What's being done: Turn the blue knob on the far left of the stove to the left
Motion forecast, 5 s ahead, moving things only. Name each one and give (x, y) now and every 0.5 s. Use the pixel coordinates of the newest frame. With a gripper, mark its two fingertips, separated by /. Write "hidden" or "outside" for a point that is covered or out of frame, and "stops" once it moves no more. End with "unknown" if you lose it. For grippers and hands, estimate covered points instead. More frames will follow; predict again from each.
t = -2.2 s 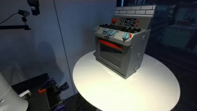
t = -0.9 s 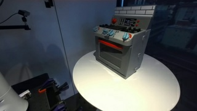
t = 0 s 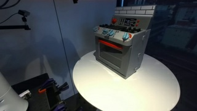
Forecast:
gripper: (76, 4)/(77, 2) (81, 7)/(82, 5) (81, 8)/(82, 6) (89, 15)/(89, 12) (92, 21)/(91, 18) (94, 24)/(92, 20) (96, 26)/(94, 21) (96, 27)/(95, 22) (96, 28)/(95, 23) stops

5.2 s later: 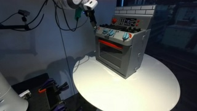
gripper: (96, 29)/(96, 24) (96, 29)/(96, 25) (96, 29)/(96, 26) (96, 29)/(96, 27) (96, 29)/(96, 28) (96, 29)/(96, 28) (96, 29)/(96, 28) (96, 29)/(96, 28) (96, 28)/(95, 28) (95, 28)/(93, 27) (94, 27)/(90, 25)

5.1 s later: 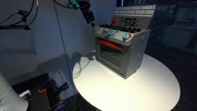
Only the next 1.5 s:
gripper: (93, 27)/(89, 24) (87, 27)/(83, 25) (78, 29)/(75, 27) (74, 27)/(71, 26)

